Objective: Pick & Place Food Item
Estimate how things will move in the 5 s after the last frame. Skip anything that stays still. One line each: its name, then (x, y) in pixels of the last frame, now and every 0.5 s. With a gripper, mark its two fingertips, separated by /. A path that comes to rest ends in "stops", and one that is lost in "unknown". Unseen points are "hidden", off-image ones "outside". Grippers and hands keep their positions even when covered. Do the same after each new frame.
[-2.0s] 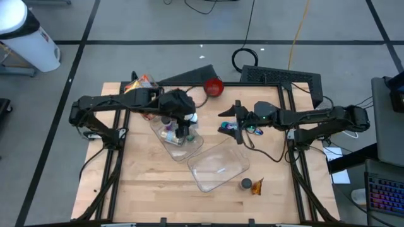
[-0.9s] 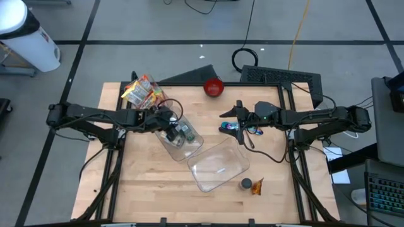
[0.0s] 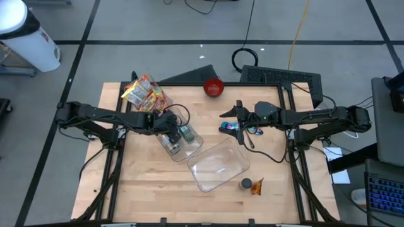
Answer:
robot's left gripper: (171, 122)/(177, 128) (169, 119)/(178, 129) (173, 121)/(181, 131) (181, 116)/(187, 128) (183, 114)/(189, 127) (182, 113)/(188, 125) (184, 114)/(191, 123) (185, 114)/(192, 122) stops
robot's right gripper: (220, 130)/(220, 117) (220, 130)/(220, 117) (220, 130)/(220, 117) (230, 132)/(230, 118) (260, 166)/(251, 154) (264, 182)/(253, 171) (271, 189)/(262, 180) (267, 184)/(259, 176) (264, 186)/(257, 177) (261, 190)/(253, 181) (259, 187)/(256, 184)

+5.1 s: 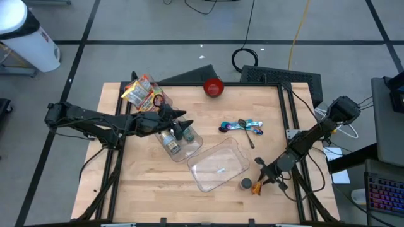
small orange snack packet: (257, 187) (260, 183) (268, 175) (234, 136) (222, 131) (221, 131) (211, 131) (200, 131) (191, 132) (186, 134) (182, 135)
robot's left gripper: (187, 112)/(193, 120) (187, 112)/(193, 120) (187, 111)/(193, 120) (193, 112)/(198, 121) (215, 116)/(220, 129) (219, 122)/(223, 136) (221, 124)/(222, 127) (211, 123)/(211, 123) (183, 131)/(183, 131) (177, 134)/(177, 134) (177, 137)/(177, 137)
robot's right gripper: (258, 187)/(257, 185) (260, 187)/(260, 187) (266, 178)/(266, 177) (234, 140)/(234, 140) (224, 132)/(225, 131) (224, 132)/(224, 131) (224, 133)/(224, 133) (226, 133)/(227, 128) (232, 132)/(233, 124) stops

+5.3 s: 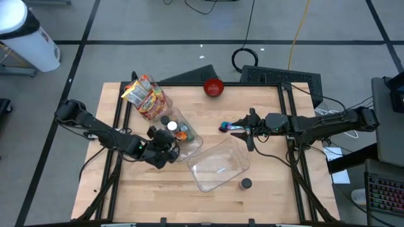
robot's left gripper: (176, 137)/(176, 137) (174, 138)/(174, 138) (169, 132)/(169, 132) (171, 129)/(171, 129) (174, 129)/(174, 129) (174, 131)/(174, 132) (173, 131)/(174, 132) (171, 130)/(177, 135) (177, 125)/(183, 134) (179, 122)/(186, 132) (180, 122)/(186, 132)
robot's right gripper: (231, 133)/(232, 125) (231, 133)/(232, 125) (231, 133)/(232, 125) (231, 133)/(232, 125) (231, 133)/(232, 125) (231, 133)/(232, 125) (231, 133)/(232, 125) (231, 133)/(232, 124) (253, 153)/(249, 145) (285, 185)/(274, 177) (262, 189)/(255, 176)

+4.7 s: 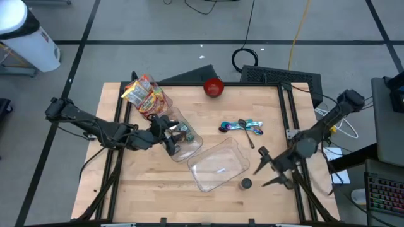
black-lidded red spice jar: (245, 184) (245, 184) (245, 184) (249, 190) (254, 196) (248, 185) (239, 169) (231, 153) (229, 150) stops
robot's left gripper: (179, 122)/(186, 132) (180, 123)/(186, 132) (180, 122)/(186, 132) (179, 121)/(186, 130) (179, 121)/(186, 130) (198, 133)/(202, 144) (220, 143)/(222, 155) (229, 145)/(231, 158) (229, 147)/(230, 156) (230, 144)/(232, 153) (225, 144)/(227, 157)
robot's right gripper: (264, 187)/(255, 176) (261, 187)/(256, 174) (254, 190)/(250, 178) (245, 192)/(241, 180) (249, 201)/(246, 195) (248, 185)/(244, 176) (228, 156)/(227, 148) (225, 157)/(224, 150) (226, 159)/(224, 149) (225, 156)/(223, 146) (226, 153)/(224, 146)

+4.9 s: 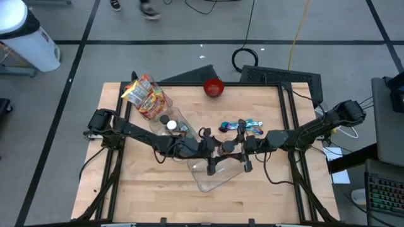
black-lidded red spice jar: (226, 148) (226, 149) (218, 152) (218, 152) hidden hidden hidden hidden hidden hidden (187, 148)
robot's left gripper: (229, 145)/(230, 155) (206, 138)/(209, 156) (215, 139)/(216, 157) (219, 141)/(220, 159) (219, 147)/(220, 157) (211, 138)/(213, 149) (190, 128)/(194, 138) (182, 137)/(186, 145) (182, 142)/(187, 149) (181, 143)/(188, 153) (181, 135)/(186, 146)

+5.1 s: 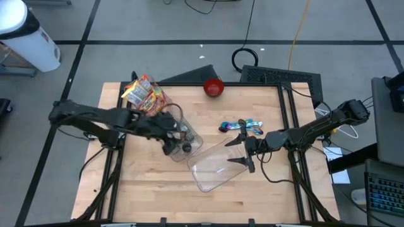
iridescent purple spoon: (239, 129) (239, 129) (239, 129) (236, 130) (234, 132) (233, 135) stops
robot's left gripper: (178, 131)/(183, 142) (167, 117)/(173, 128) (168, 123)/(170, 133) stops
robot's right gripper: (227, 160)/(225, 146) (239, 146)/(239, 134) (246, 137)/(252, 131) (245, 133)/(249, 129) (248, 137)/(250, 135) (247, 134)/(248, 134) (245, 134)/(247, 128) (249, 135)/(251, 130) (257, 135)/(257, 135) stops

